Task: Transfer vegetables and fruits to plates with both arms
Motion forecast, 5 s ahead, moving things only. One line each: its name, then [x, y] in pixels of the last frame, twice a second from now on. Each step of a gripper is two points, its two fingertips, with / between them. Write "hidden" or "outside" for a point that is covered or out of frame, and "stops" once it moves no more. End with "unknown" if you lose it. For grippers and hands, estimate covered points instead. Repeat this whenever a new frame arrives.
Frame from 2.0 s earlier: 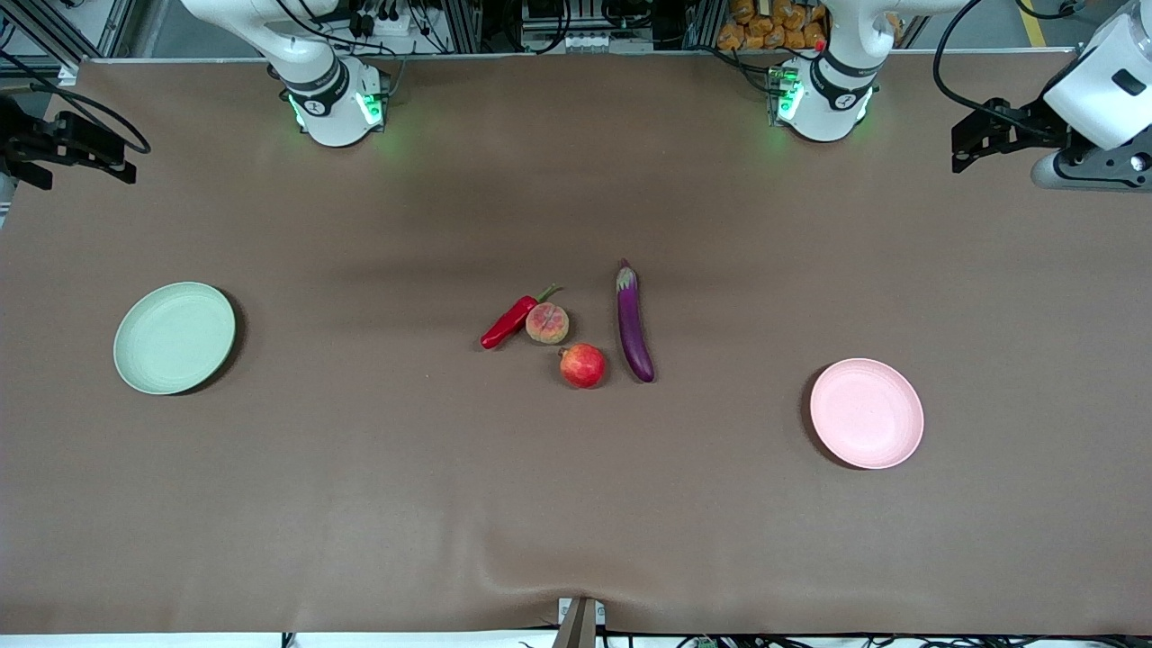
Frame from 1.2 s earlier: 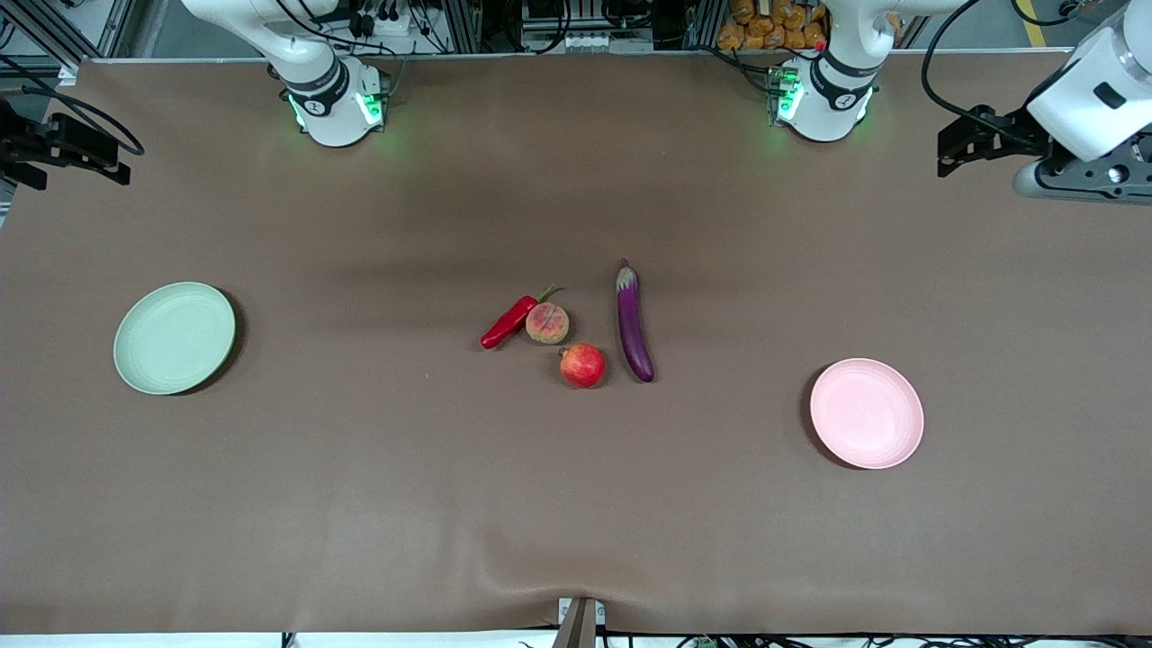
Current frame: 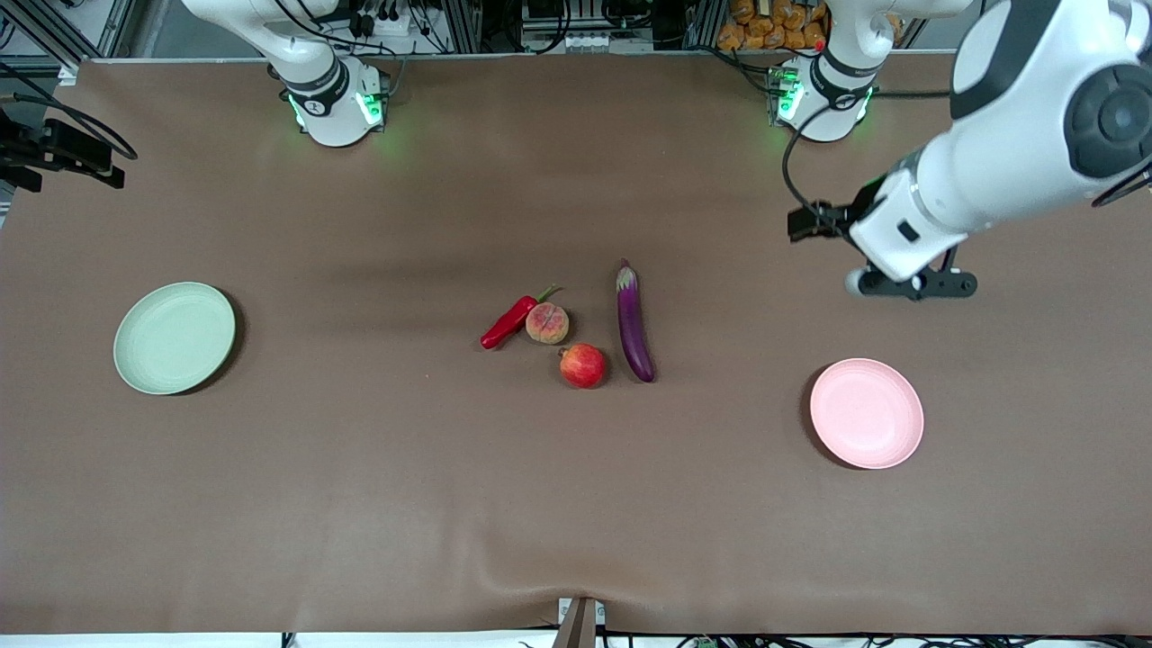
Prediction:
robot's left gripper: [793, 238]/[858, 239] [775, 312]/[828, 292] [664, 325]/[713, 300] [632, 353]/[676, 332] [613, 358]/[655, 337] [619, 356]/[652, 341] [634, 350]/[652, 341] [719, 320]/[742, 314] [827, 374]/[852, 370] [856, 445]/[878, 437] [851, 441]/[873, 435]
robot's right gripper: [44, 185]/[121, 181] [44, 185]/[121, 181] [43, 186]/[119, 182] [39, 187]/[115, 184] [44, 192]/[119, 190] [45, 192]/[119, 190] [66, 209]/[138, 206] [150, 274]/[212, 270] [310, 308]/[362, 324] [473, 304]/[516, 333] [526, 294]/[566, 319]

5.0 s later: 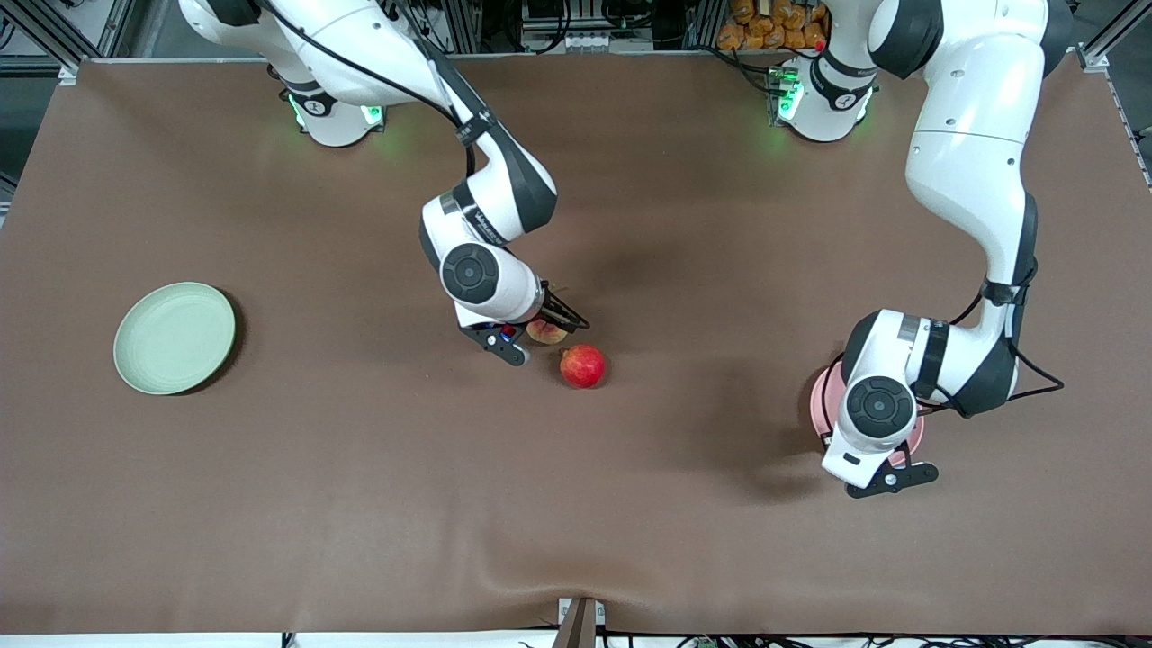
peach: [547, 322] [547, 322] [547, 322] [535, 316] [470, 302] [304, 297] [211, 302] [185, 308] [173, 309] [182, 303] [201, 306]
robot's left gripper: [852, 441]/[873, 435] [852, 442]/[877, 435] [840, 448]/[893, 434] [849, 452]/[904, 434] [845, 407]/[906, 391] [868, 347]/[932, 338] [761, 286]/[825, 291] [591, 294]/[647, 294] [531, 334]/[584, 329] [481, 335]/[530, 332] [480, 333]/[525, 331]
robot's right gripper: [527, 295]/[568, 319] [531, 300]/[570, 324] [534, 310]/[565, 328] [525, 301]/[557, 320] [460, 284]/[495, 306] [276, 283]/[318, 296] [149, 298]/[189, 298] [134, 312]/[169, 306] [145, 301]/[184, 295] [182, 295]/[223, 298] [212, 292]/[252, 303]

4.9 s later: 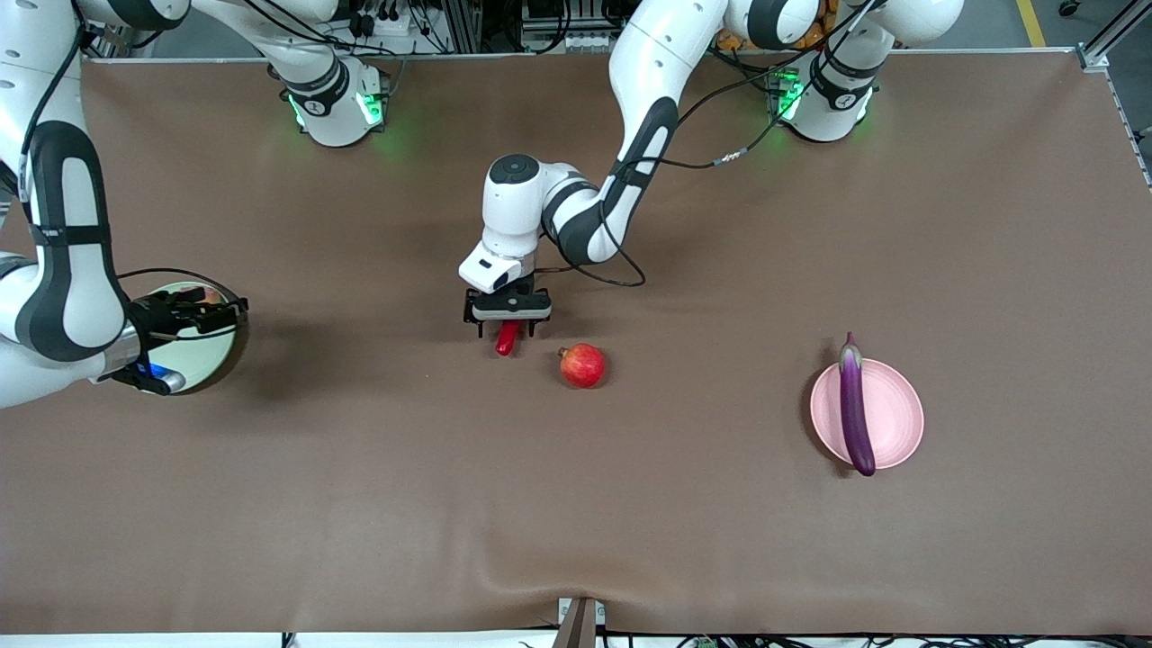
red chili pepper: [515, 320] [510, 322] [498, 327] [567, 357] [734, 362] [804, 375] [874, 387] [907, 395] [900, 397] [892, 399] [891, 400]
red pomegranate: [581, 365] [581, 365] [581, 365] [581, 365] [581, 365] [581, 365] [581, 365] [537, 358] [444, 343] [350, 327] [216, 324]
robot's left gripper: [479, 333]/[525, 332] [489, 335]/[514, 333] [479, 340]/[493, 338] [557, 377]/[571, 369] [765, 390]/[776, 376] [920, 400]/[935, 389] [918, 438]/[934, 432] [893, 424]/[909, 422] [879, 420]/[912, 416] [886, 421]/[943, 413] [925, 358]/[992, 348]
robot's right gripper: [205, 292]/[245, 302] [240, 287]/[276, 307] [279, 288]/[314, 314] [340, 296]/[375, 328] [478, 320]/[503, 365] [554, 336]/[580, 376] [573, 346]/[601, 382] [574, 347]/[599, 377] [511, 327]/[542, 358] [339, 308]/[382, 329] [188, 315]/[232, 322]

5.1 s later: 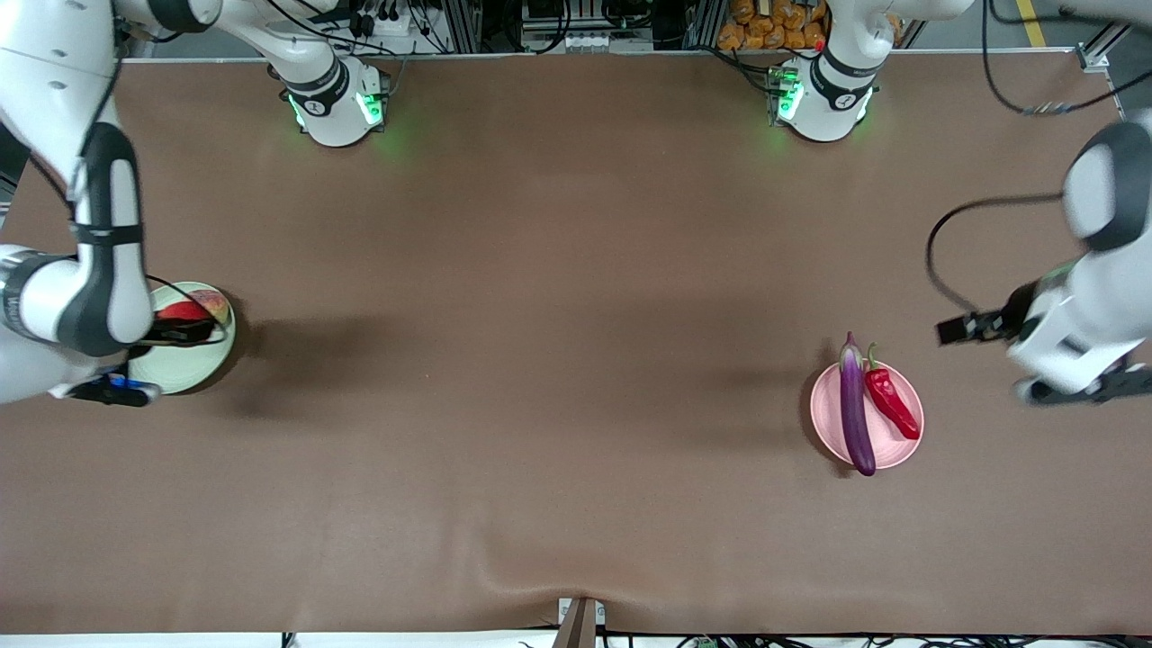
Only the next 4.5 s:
red pomegranate: [182, 324] [161, 336] stops
robot's left gripper: [946, 337]/[1016, 327] [987, 273]/[1063, 267] [971, 201]/[1050, 203] [975, 176]/[1057, 177] [966, 187]/[1048, 189] [949, 189]/[1031, 193] stops
robot's right gripper: [164, 316]/[208, 322] [140, 332]/[182, 331] [132, 331]/[179, 328] [162, 325]/[208, 315] [120, 325]/[178, 300] [47, 251]/[117, 238] [40, 212]/[110, 211] [60, 191]/[131, 189] [35, 185]/[111, 186] [37, 183]/[111, 189]

